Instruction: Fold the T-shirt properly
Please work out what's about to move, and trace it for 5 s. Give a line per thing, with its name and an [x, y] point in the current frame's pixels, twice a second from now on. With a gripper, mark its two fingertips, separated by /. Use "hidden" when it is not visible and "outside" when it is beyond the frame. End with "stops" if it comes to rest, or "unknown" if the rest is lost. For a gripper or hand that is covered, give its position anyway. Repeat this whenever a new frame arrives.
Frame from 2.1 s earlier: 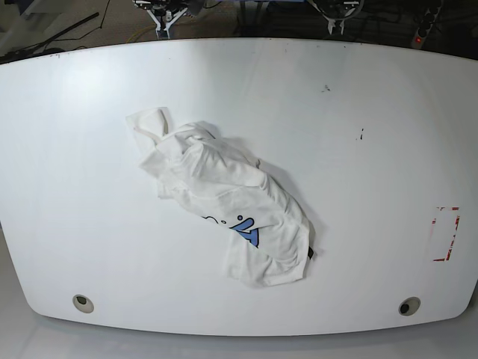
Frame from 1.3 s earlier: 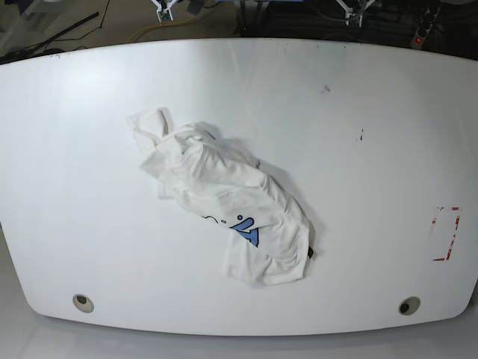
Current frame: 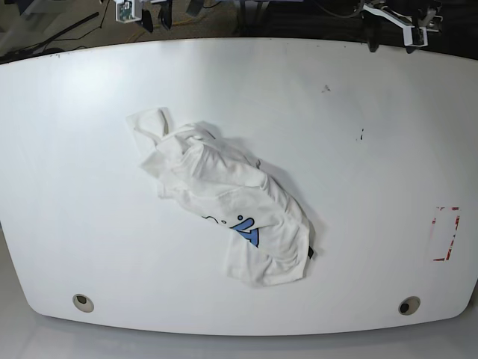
white printed T-shirt: [230, 200] [230, 200] [230, 200] [230, 200] [230, 200] [230, 200] [231, 200] [231, 202] [229, 208] [227, 214] [219, 224]
robot's left gripper: [409, 49]/[377, 48] [423, 62]/[391, 62] [424, 68]/[392, 68] [425, 72]/[394, 72] [425, 72]/[394, 71] [425, 72]/[393, 71] [424, 72]/[393, 72] [424, 72]/[392, 72] [424, 80]/[393, 80] [380, 116]/[347, 111] [294, 171]/[262, 159]
robot's right gripper: [163, 27]/[149, 28] [153, 111]/[138, 115] [188, 146]/[162, 164] [224, 185]/[199, 210] [272, 165]/[252, 188] [279, 171]/[258, 193] [283, 183]/[278, 188] [278, 185]/[276, 186] [274, 215]/[273, 216] [261, 319]/[259, 321] outside

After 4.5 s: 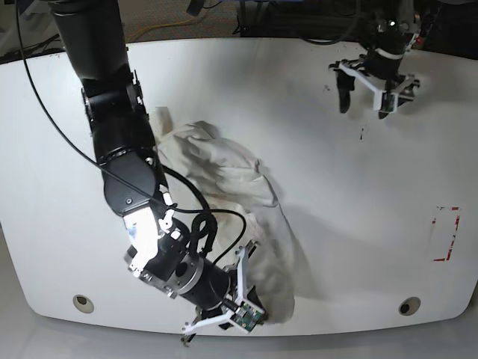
white printed T-shirt: [227, 214] [219, 224] [215, 228] [229, 240] [273, 256] [295, 251] [278, 192] [282, 167] [285, 143] [286, 136] [290, 132]
robot's left gripper: [380, 116]/[347, 111] [294, 171]/[262, 159] [250, 181]/[223, 167] [272, 184]/[269, 183] [363, 233]/[360, 232] [429, 253]/[426, 252] [405, 156]/[402, 154] [399, 118]/[396, 116] [405, 114]/[396, 107] [417, 118]/[389, 99] [446, 121]/[416, 108]
robot's right gripper: [261, 319]/[259, 321] outside outside outside outside outside [129, 234]/[127, 235] [130, 138]/[128, 138] [140, 110]/[127, 113] [159, 142]/[129, 151] [198, 182]/[171, 192]

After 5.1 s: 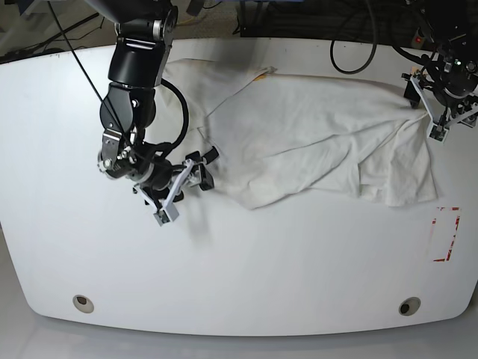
white printed T-shirt: [291, 131] [291, 131] [291, 131] [290, 133] [290, 133] [290, 133] [290, 133] [290, 133] [289, 138] [283, 161] [276, 207]
robot's left gripper: [447, 124]/[417, 112] [447, 125]/[417, 113] [434, 138]/[403, 124] [440, 184]/[408, 172] [408, 205]/[376, 192] [398, 195]/[368, 189] [405, 183]/[376, 176] [395, 174]/[382, 171] [410, 183]/[409, 183] [435, 197]/[434, 197] [462, 235]/[461, 235]
robot's right gripper: [206, 188]/[179, 197] [237, 191]/[214, 196] [249, 187]/[240, 190] [242, 189]/[240, 190] [242, 188]/[240, 189] [243, 188]/[241, 189] [243, 188]/[241, 189] [243, 188]/[241, 189] [241, 189]/[239, 190] [210, 211]/[207, 212] [150, 283]/[147, 284]

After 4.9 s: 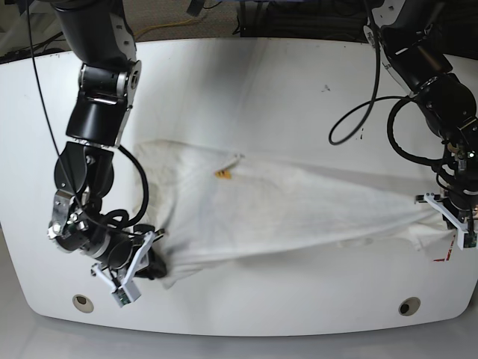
white printed T-shirt: [267, 207] [301, 205] [303, 174] [293, 175] [279, 188] [259, 212] [242, 225] [227, 235] [217, 229] stops
robot's left gripper: [451, 227]/[450, 227] [461, 194]/[461, 194] [452, 127]/[451, 127] [449, 105]/[448, 105] [429, 187]/[428, 187] [465, 295]/[464, 295] outside [472, 211]/[472, 211] [417, 175]/[398, 171] [392, 211]/[363, 207] [366, 217]/[340, 215]
robot's right gripper: [167, 266]/[165, 267] [140, 251]/[138, 252] [140, 168]/[138, 168] [137, 144]/[135, 145] [127, 203]/[125, 204] [105, 325]/[102, 325] outside [94, 237]/[92, 238] [120, 182]/[118, 183] stops

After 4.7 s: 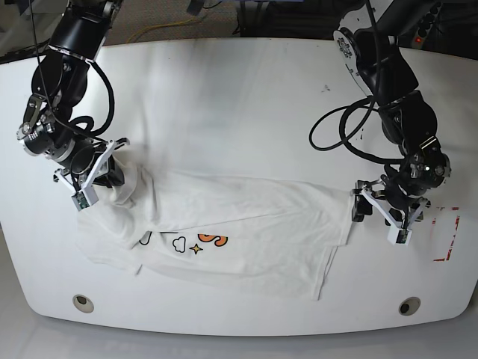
white printed T-shirt: [217, 228] [217, 228] [223, 220] [247, 191] [267, 167] [272, 160] [273, 159] [272, 156] [275, 143] stops
robot's left gripper: [389, 227]/[360, 223] [353, 217]/[327, 215] [346, 206]/[345, 206] [398, 164]/[397, 164] [425, 128]/[416, 126] [465, 131]/[439, 127] [434, 132]/[408, 126] [431, 111]/[406, 105] [436, 97]/[411, 90] [441, 116]/[414, 106] [443, 127]/[416, 117]
robot's right gripper: [119, 183]/[117, 184] [119, 185]/[116, 185] [95, 186]/[93, 186] [103, 167]/[101, 167] [116, 132]/[104, 132] [106, 121]/[91, 123] [148, 131]/[130, 134] [128, 108]/[109, 111] [118, 106]/[97, 111] [123, 170]/[103, 171] [141, 210]/[125, 208]

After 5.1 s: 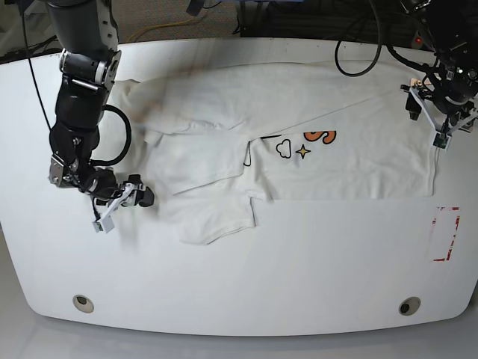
white printed T-shirt: [275, 140] [275, 140] [275, 140] [274, 141] [274, 141] [274, 141] [274, 141] [274, 141] [274, 141] [278, 147] [286, 162]
robot's left gripper: [443, 128]/[416, 118] [455, 153]/[422, 146] [462, 179]/[433, 185] [444, 188]/[417, 192] [421, 196]/[400, 195] [427, 198]/[398, 194] [439, 193]/[412, 195] [432, 193]/[406, 198] [421, 197]/[396, 200] [409, 202]/[409, 202] [429, 214]/[429, 214]
robot's right gripper: [147, 205]/[131, 204] [189, 207]/[173, 207] [186, 205]/[185, 206] [187, 205]/[186, 206] [188, 205]/[186, 205] [186, 208]/[185, 208] [187, 208]/[185, 208] [188, 205]/[186, 205] [187, 205]/[186, 205] [186, 208]/[185, 208] [177, 234]/[176, 235]

